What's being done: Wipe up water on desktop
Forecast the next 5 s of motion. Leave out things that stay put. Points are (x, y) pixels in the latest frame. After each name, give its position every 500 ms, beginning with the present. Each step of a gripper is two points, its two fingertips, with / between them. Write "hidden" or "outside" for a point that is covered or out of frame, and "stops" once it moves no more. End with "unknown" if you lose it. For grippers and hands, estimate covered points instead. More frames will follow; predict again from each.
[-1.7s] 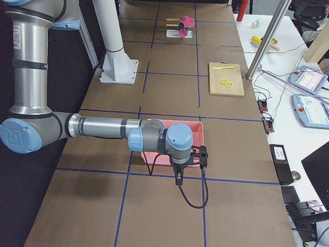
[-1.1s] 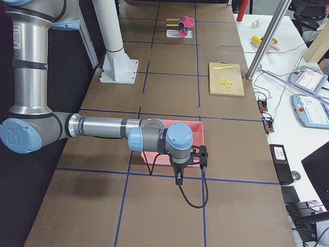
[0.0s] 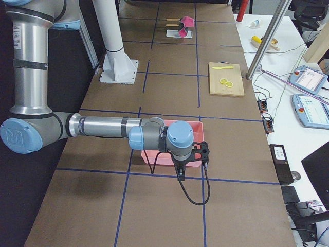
pink and grey cloth: (186, 26) (186, 26) (186, 26) (186, 26) (186, 26) (186, 25) (186, 24) (187, 19) (191, 18) (194, 16) (193, 19)
robot's left gripper: outside (189, 1)/(189, 3) (186, 11)/(188, 13) (186, 16)/(187, 17) (186, 17)/(187, 19) (187, 19)/(188, 20) (187, 19)/(187, 19) (189, 12)/(189, 12) (195, 2)/(195, 2) (198, 5)/(199, 5) (195, 16)/(195, 16)
robot's right gripper: (181, 156)/(181, 176) (183, 152)/(184, 171) (183, 150)/(184, 169) (183, 150)/(185, 169) (184, 150)/(185, 169) (184, 150)/(185, 169) (184, 150)/(185, 169) (184, 149)/(185, 169) (190, 140)/(193, 158) (207, 96)/(213, 110) (201, 61)/(205, 73)

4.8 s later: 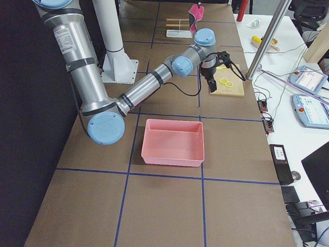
pink and grey cloth: (195, 15) (190, 24) (186, 33) (181, 39) (177, 43) (175, 45) (175, 46) (174, 47) (173, 47) (173, 47) (170, 54)
robot's left gripper: (197, 11)/(197, 11) (192, 22)/(192, 22) (187, 28)/(187, 28) (182, 33)/(182, 34) (179, 38)/(179, 38) (176, 39)/(176, 39) (175, 40)/(175, 40) (175, 40)/(175, 40) (175, 40)/(175, 40) (179, 35)/(180, 36) (187, 26)/(188, 27)
robot's right gripper: (206, 74)/(211, 86) (189, 51)/(194, 61) (177, 43)/(183, 52) (171, 42)/(179, 50) (169, 42)/(176, 50) (168, 42)/(176, 50) (168, 42)/(175, 49) (171, 44)/(172, 45) (171, 43)/(171, 44) (171, 43)/(171, 44) (170, 47)/(170, 47)

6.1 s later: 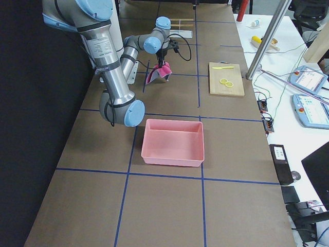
pink and grey cloth: (159, 73) (161, 82) (163, 89) (166, 91) (170, 94) (172, 95) (170, 94) (168, 92) (174, 95) (185, 100) (180, 110)
robot's left gripper: (197, 7)/(194, 11) (196, 4)/(193, 9) (196, 4)/(193, 8) (196, 3)/(193, 8) outside/(194, 4) outside outside outside outside stops
robot's right gripper: (160, 67)/(160, 67) (159, 77)/(159, 77) (170, 90)/(170, 91) (182, 102)/(182, 102) (180, 101)/(180, 101) (165, 90)/(165, 91) (154, 83)/(154, 83) (163, 87)/(163, 88) (178, 97)/(178, 98) (189, 96)/(189, 97) (194, 89)/(194, 90)

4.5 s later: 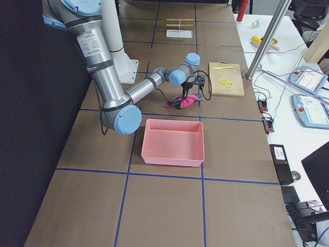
pink and grey cloth: (185, 100) (180, 110) (175, 120) (172, 125) (170, 133) (168, 144) (167, 148) hidden hidden hidden hidden
robot's right gripper: (190, 96)/(190, 96) (193, 89)/(193, 90) (178, 108)/(178, 109) (173, 120)/(173, 122) (181, 120)/(181, 132) (185, 136)/(187, 153) (185, 149)/(185, 168) (182, 160)/(182, 179) (183, 166)/(181, 186) stops

